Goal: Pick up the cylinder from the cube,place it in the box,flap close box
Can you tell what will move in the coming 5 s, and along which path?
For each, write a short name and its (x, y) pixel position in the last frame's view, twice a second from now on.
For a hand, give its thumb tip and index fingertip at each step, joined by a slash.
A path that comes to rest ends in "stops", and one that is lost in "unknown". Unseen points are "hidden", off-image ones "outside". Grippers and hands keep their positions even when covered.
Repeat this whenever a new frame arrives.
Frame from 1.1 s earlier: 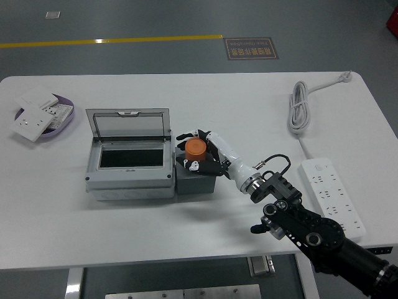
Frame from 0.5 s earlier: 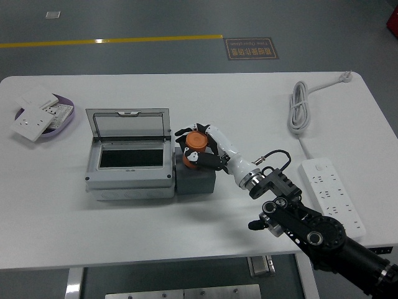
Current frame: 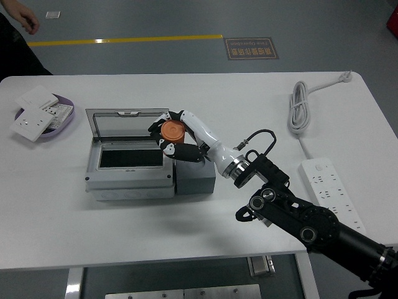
orange cylinder: (173, 136) (149, 140) (141, 143) (150, 144) (150, 151) (153, 154) (130, 157) (119, 158) (121, 159) (131, 163) (131, 163)
white and black robot hand: (155, 136)/(148, 130) (131, 145)/(124, 137) (125, 153)/(117, 142) (135, 153)/(126, 144) (134, 162)/(125, 151) (133, 162)/(121, 148) (120, 165)/(112, 139) (117, 130)/(112, 99) (156, 89)/(155, 63) (167, 99)/(166, 80) (149, 121)/(147, 103)
human hand on the left: outside outside outside (74, 54)/(72, 63) (73, 54)/(72, 62) (74, 54)/(73, 62) (72, 55)/(71, 63) (53, 63)/(52, 67) (77, 125)/(86, 139) (53, 124)/(68, 130) outside
human hand on the right: (23, 26)/(30, 33) (111, 91)/(113, 101) (123, 113)/(121, 127) (124, 114)/(121, 131) stops

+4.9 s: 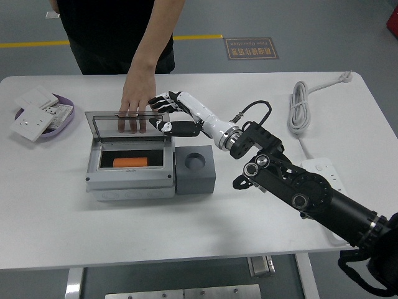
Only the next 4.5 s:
transparent hinged box lid: (129, 125) (128, 132) (128, 136) (132, 154) stops
white and black robot hand: (149, 120)/(148, 102) (144, 127)/(141, 111) (135, 141)/(130, 125) (134, 159)/(127, 143) (149, 139)/(144, 123) (165, 122)/(162, 107) (159, 109)/(155, 95) (170, 93)/(166, 79) (196, 80)/(195, 65) (210, 72)/(210, 58)
human hand on the left: outside (68, 53)/(70, 59) (70, 54)/(70, 62) (61, 49)/(64, 53) outside outside outside outside outside outside
human hand on the right: (124, 113)/(121, 132) (123, 114)/(121, 131) (124, 114)/(121, 131) (124, 114)/(121, 132) (95, 95)/(105, 106) outside outside outside outside outside

